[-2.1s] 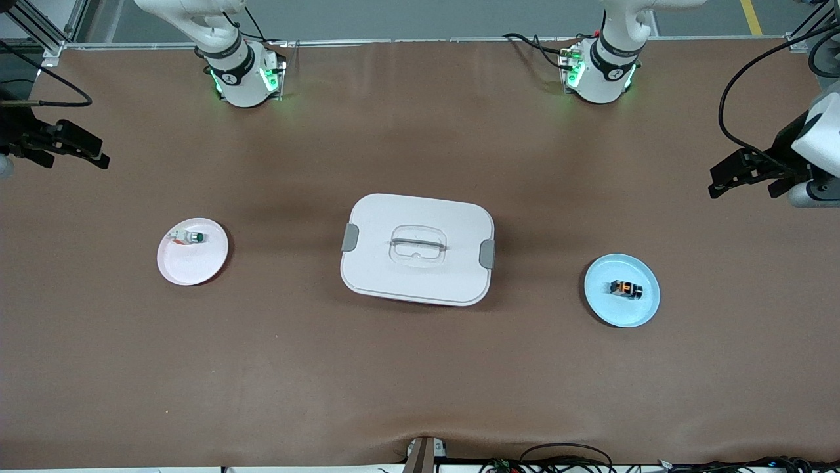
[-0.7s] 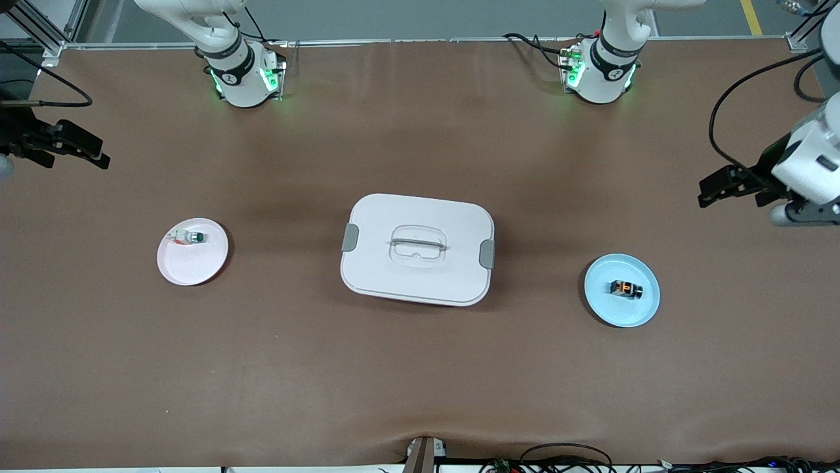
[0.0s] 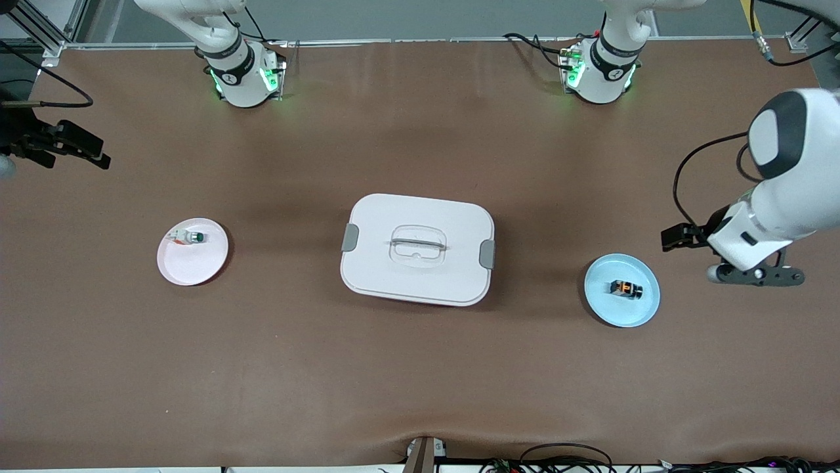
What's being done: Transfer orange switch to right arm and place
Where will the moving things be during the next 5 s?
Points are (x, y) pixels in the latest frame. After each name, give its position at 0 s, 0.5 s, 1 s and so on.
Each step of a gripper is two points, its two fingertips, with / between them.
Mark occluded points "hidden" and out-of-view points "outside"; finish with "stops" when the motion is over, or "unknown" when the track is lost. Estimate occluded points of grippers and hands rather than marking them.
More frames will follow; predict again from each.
robot's left gripper: (665, 248)/(711, 250) (641, 268)/(683, 275) (628, 276)/(666, 285) (624, 280)/(661, 289) (616, 282)/(652, 291) (611, 282)/(645, 290) (610, 286)/(645, 295) (608, 286)/(643, 295) (610, 287)/(639, 294) (612, 287)/(638, 294) (620, 284)/(647, 290)

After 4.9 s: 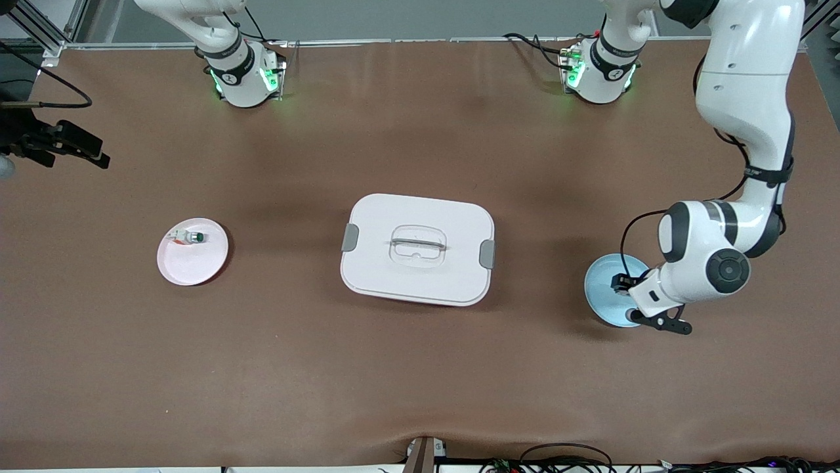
orange and black switch: (626, 284) (648, 255) (619, 235) (589, 214) (559, 194) (492, 205) (434, 205) (403, 211) (395, 215) stops
robot's left gripper: (617, 287)/(644, 294) (637, 260)/(667, 263) (656, 219)/(688, 216) (611, 202)/(638, 194) (550, 200)/(574, 185) (489, 223)/(502, 195) (428, 219)/(436, 187) (394, 228)/(398, 196) stops
robot's right gripper: (56, 163)/(106, 164) (55, 163)/(105, 164) (54, 163)/(105, 164) (55, 164)/(105, 165) (58, 165)/(106, 166) (72, 179)/(119, 181) (97, 201)/(141, 203) (145, 213)/(182, 211) (246, 215)/(275, 205) (293, 222)/(313, 214) (343, 229)/(364, 218)

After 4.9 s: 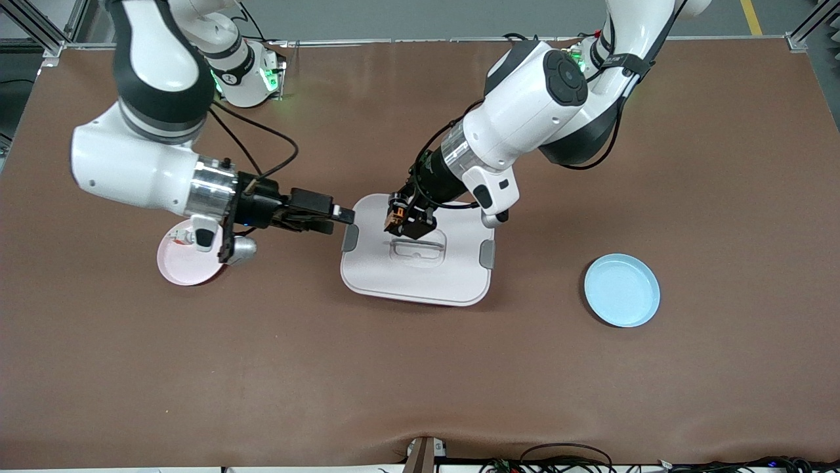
robot's right gripper: (334, 228)/(354, 218) (353, 232)/(375, 220) (365, 230)/(387, 217) (373, 235)/(396, 221) (382, 231)/(406, 214) (384, 231)/(407, 213) (384, 234)/(404, 217) (391, 232)/(405, 221) stops

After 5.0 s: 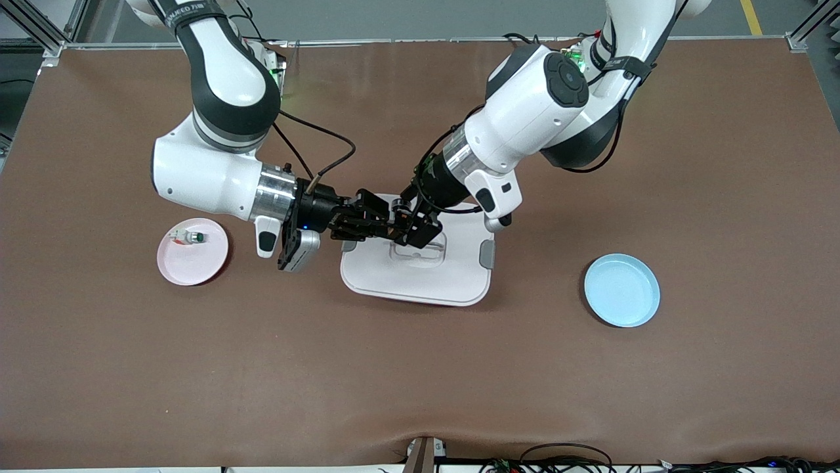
orange and black switch: (396, 223) (384, 232) (340, 238) (288, 242) (244, 243) hidden hidden hidden hidden hidden hidden
robot's left gripper: (398, 241)/(403, 199) (411, 252)/(415, 210) (451, 273)/(453, 230) (489, 269)/(498, 231) (538, 256)/(561, 226) (575, 253)/(615, 245) (633, 266)/(678, 263) (677, 264)/(723, 257) (691, 255)/(738, 248) (696, 251)/(744, 243) (706, 229)/(756, 220)
robot's right gripper: (398, 233)/(408, 225) (383, 250)/(393, 236) (333, 252)/(344, 238) (282, 255)/(292, 240) (238, 258)/(247, 242) (208, 256)/(215, 240) (190, 263)/(196, 247) stops

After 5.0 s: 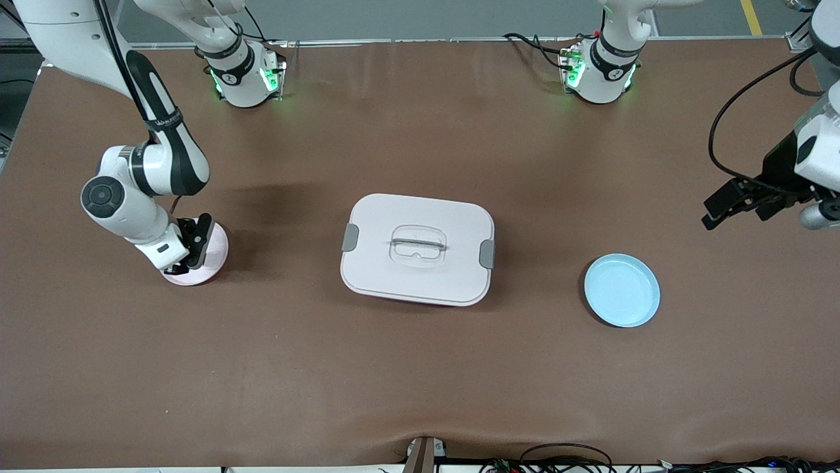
robot's left gripper: (707, 226)/(757, 218) (708, 213)/(760, 207) (712, 210)/(764, 205) (705, 214)/(757, 209) stops
robot's right gripper: (193, 265)/(198, 251) (195, 266)/(200, 252) (199, 264)/(203, 250) (200, 264)/(204, 250) (200, 264)/(203, 250) (201, 264)/(204, 250) (200, 269)/(205, 246) (194, 271)/(201, 239) (181, 258)/(199, 227) (160, 237)/(191, 213) (159, 218)/(199, 203)

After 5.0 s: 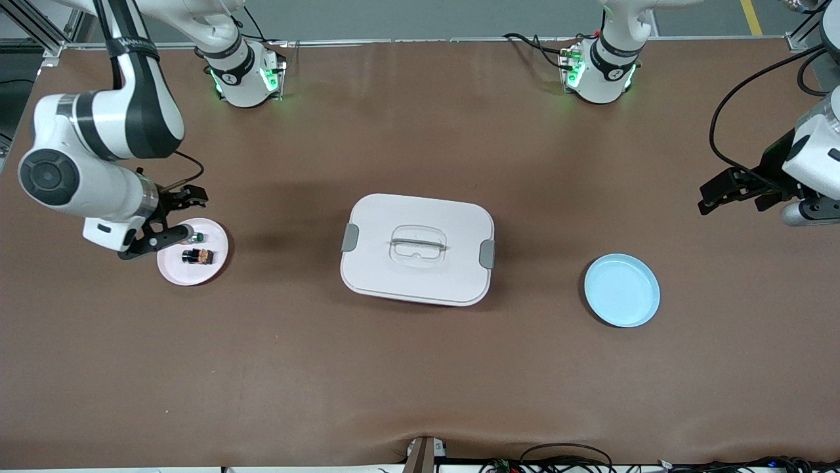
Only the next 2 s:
robot's left gripper: (703, 210)/(755, 207) (703, 210)/(755, 207) (705, 198)/(758, 195) (704, 195)/(757, 193) (702, 192)/(755, 190)
robot's right gripper: (160, 219)/(200, 204) (137, 209)/(182, 203) (91, 204)/(137, 204) (78, 194)/(125, 194) (82, 194)/(131, 193)

